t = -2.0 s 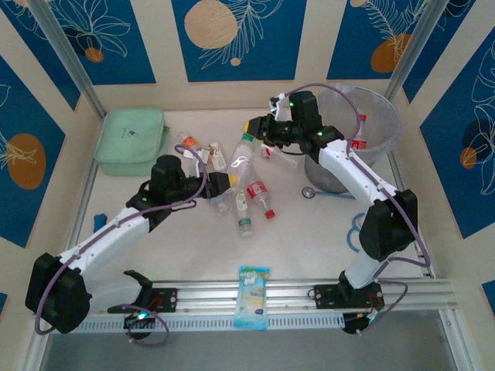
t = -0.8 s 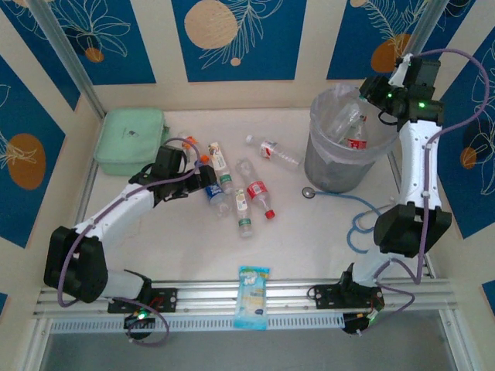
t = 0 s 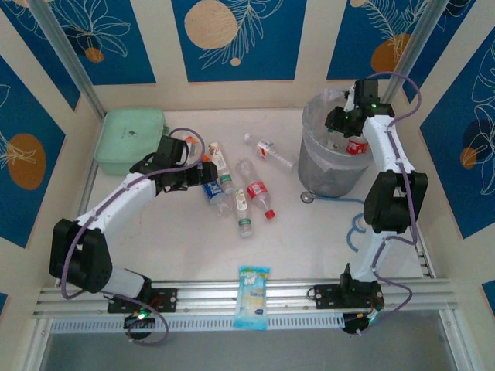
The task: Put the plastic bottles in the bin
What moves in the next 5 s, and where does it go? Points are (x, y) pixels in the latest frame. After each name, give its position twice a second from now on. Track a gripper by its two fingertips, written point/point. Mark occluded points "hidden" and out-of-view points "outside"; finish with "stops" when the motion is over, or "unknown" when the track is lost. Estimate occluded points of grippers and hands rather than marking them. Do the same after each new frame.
clear bottle with green neck band: (334, 135) (328, 140) (323, 138) (324, 138) (324, 138) (324, 138) hidden hidden (324, 138) hidden (324, 138)
orange-label bottle: (191, 146) (191, 146) (191, 146) (191, 146) (191, 145) (192, 140) (196, 124) (234, 158) (241, 155) (284, 133) (353, 102)
robot's left gripper: (188, 179)/(213, 174) (188, 180)/(212, 175) (184, 169)/(207, 158) (184, 156)/(202, 147) (186, 157)/(205, 148) (191, 153)/(202, 148) (198, 136)/(209, 132) (233, 172)/(241, 171) (242, 171)/(249, 172) (237, 171)/(252, 171) (209, 181)/(232, 175)
robot's right gripper: (330, 124)/(339, 127) (329, 123)/(343, 129) (345, 114)/(369, 128) (337, 139)/(360, 153) (334, 150)/(354, 161) (328, 151)/(347, 161) (280, 143)/(297, 148) (243, 144)/(258, 151) (241, 149)/(249, 154) (283, 127)/(289, 131) (359, 95)/(368, 98)

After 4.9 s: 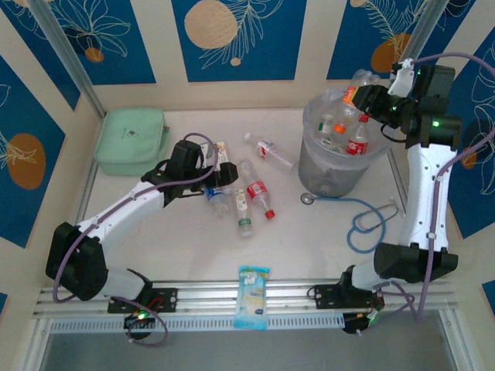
orange-label bottle: (353, 98) (352, 118) (344, 135) (339, 140) (338, 141) (338, 141) hidden hidden (339, 143) hidden (339, 143)
blue-label Pepsi bottle: (213, 189) (213, 189) (213, 189) (213, 189) (213, 188) (213, 188) (211, 183) (223, 167) (245, 145) (258, 128) (362, 84)
robot's left gripper: (212, 179)/(235, 173) (199, 192)/(222, 184) (197, 202)/(220, 195) (198, 202)/(221, 196) (200, 204)/(222, 198) (210, 206)/(225, 200) (209, 203)/(221, 200) (219, 175)/(228, 174) (237, 171)/(243, 171) (233, 169)/(247, 170) (215, 183)/(236, 178)
robot's right gripper: (355, 96)/(363, 101) (353, 112)/(361, 115) (336, 137)/(343, 140) (332, 134)/(348, 139) (339, 114)/(367, 123) (332, 113)/(360, 121) (299, 132)/(320, 134) (250, 160)/(265, 161) (240, 151)/(253, 153) (257, 135)/(264, 135) (353, 99)/(362, 100)

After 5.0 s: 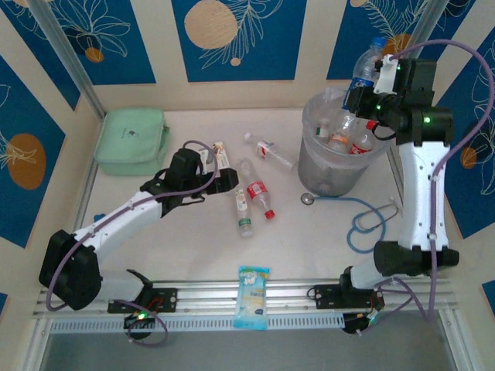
blue-label Pepsi bottle: (362, 84) (353, 110) (345, 130) (343, 132) (344, 134) (344, 134) (344, 134) hidden (344, 134) stops
white-label bottle with green band: (224, 165) (224, 165) (224, 165) (224, 165) (224, 165) (218, 164) (221, 160) (235, 159) (246, 163) (252, 163) (308, 127)
robot's left gripper: (215, 182)/(236, 178) (207, 189)/(230, 186) (209, 190)/(232, 187) (208, 186)/(233, 182) (208, 174)/(232, 168) (214, 174)/(227, 170) (211, 163)/(222, 160) (230, 171)/(236, 170) (240, 175)/(246, 175) (245, 175)/(251, 175) (229, 179)/(248, 175)
robot's right gripper: (352, 99)/(362, 100) (346, 127)/(355, 128) (341, 139)/(349, 141) (342, 121)/(371, 126) (340, 124)/(364, 133) (327, 143)/(347, 153) (304, 149)/(319, 155) (251, 149)/(268, 154) (245, 150)/(259, 155) (250, 152)/(261, 156) (327, 96)/(339, 101)

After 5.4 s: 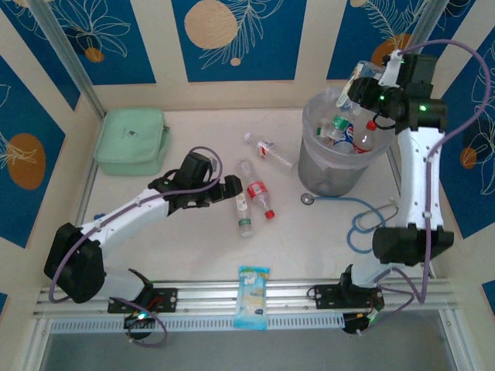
white-label bottle with green band: (353, 97) (335, 117) (326, 123) stops
white-label bottle with green band: (243, 211) (243, 211) (243, 211) (243, 211) (237, 210) (239, 190) (251, 165) (293, 136) (335, 107) (381, 110) (368, 124)
robot's left gripper: (216, 197)/(239, 189) (222, 214)/(245, 208) (222, 224)/(247, 221) (228, 225)/(252, 222) (231, 224)/(246, 222) (230, 208)/(239, 207) (243, 185)/(249, 185) (250, 184)/(257, 183) (228, 191)/(248, 184) (221, 199)/(243, 192) (220, 202)/(242, 195)
robot's right gripper: (354, 90)/(366, 94) (335, 111)/(345, 115) (325, 120)/(334, 123) (324, 110)/(349, 121) (336, 125)/(363, 135) (301, 156)/(317, 162) (253, 165)/(271, 172) (252, 164)/(260, 167) (325, 107)/(337, 110) (383, 107)/(397, 111) (361, 120)/(373, 123)

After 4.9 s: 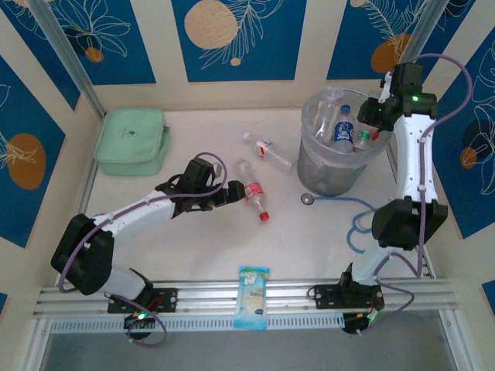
blue-label Pepsi bottle: (343, 134) (338, 134) (328, 132) (328, 133) (328, 133) (328, 133) hidden hidden (328, 133) stops
white-label bottle with green band: (325, 122) (323, 122) (309, 122) stops
white-label bottle with green band: (370, 122) (359, 129) (349, 129) (349, 130) (349, 130) (349, 130) hidden hidden (349, 130) stops
red-label cola bottle: (253, 189) (254, 189) (254, 189) (254, 189) (248, 188) (240, 180) (248, 171) (256, 163) (311, 120) (357, 97) (320, 119)
red-label cola bottle: (360, 151) (356, 156) (346, 155) (346, 155) (346, 155) (346, 155) hidden hidden (346, 155) stops
gray bin with plastic liner: (342, 141) (341, 140) (331, 141) stops
robot's left gripper: (221, 201)/(242, 194) (218, 208)/(240, 201) (219, 208)/(241, 202) (235, 202)/(259, 196) (243, 205)/(261, 200) (232, 198)/(245, 195) (238, 191)/(248, 192) (248, 192)/(255, 194) (243, 185)/(259, 190) (240, 188)/(258, 189) (238, 190)/(256, 189)
robot's right gripper: (366, 117)/(379, 121) (352, 129)/(363, 133) (342, 119)/(361, 125) (349, 106)/(379, 115) (337, 122)/(360, 133) (322, 133)/(339, 142) (265, 141)/(279, 147) (255, 142)/(264, 147) (302, 92)/(309, 94) (364, 74)/(375, 76) (321, 99)/(331, 100)

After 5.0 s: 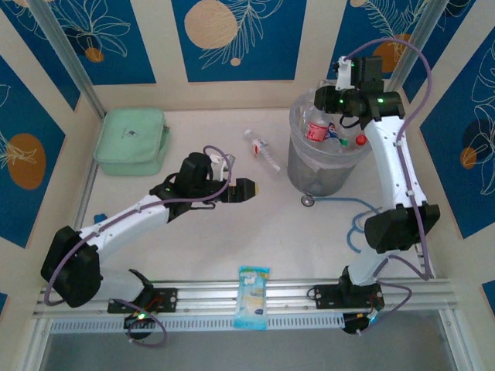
blue-label Pepsi bottle: (329, 134) (329, 133) (325, 136) (322, 138) stops
white-label bottle with green band: (310, 122) (306, 122) (303, 124) (300, 127) (302, 126) (303, 126) (303, 126) (303, 126) (303, 126) hidden hidden
red-label cola bottle: (320, 119) (315, 121) (307, 125) (299, 129) (300, 136) stops
clear bottle with white cap: (264, 152) (263, 152) (262, 152) (261, 152) (261, 152) (259, 151) (259, 150) (257, 150) (236, 147) (236, 145) (243, 143)
red-label cola bottle: (346, 155) (343, 153) (341, 157) (338, 160) (338, 160) hidden hidden hidden hidden hidden hidden
gray bin with plastic liner: (331, 141) (326, 141) (323, 144) (320, 148) stops
robot's left gripper: (238, 190)/(256, 189) (237, 194)/(256, 192) (238, 185)/(259, 181) (236, 173)/(259, 166) (242, 167)/(264, 160) (248, 162)/(262, 157) (237, 161)/(249, 157) (244, 165)/(264, 156) (236, 169)/(247, 164) (222, 166)/(232, 166) (232, 170)/(237, 173)
robot's right gripper: (321, 99)/(331, 99) (313, 105)/(323, 106) (305, 102)/(314, 104) (292, 116)/(315, 122) (314, 118)/(339, 124) (323, 134)/(344, 144) (321, 140)/(338, 151) (319, 141)/(337, 152) (318, 139)/(334, 150) (279, 150)/(290, 152) (239, 147)/(258, 151)

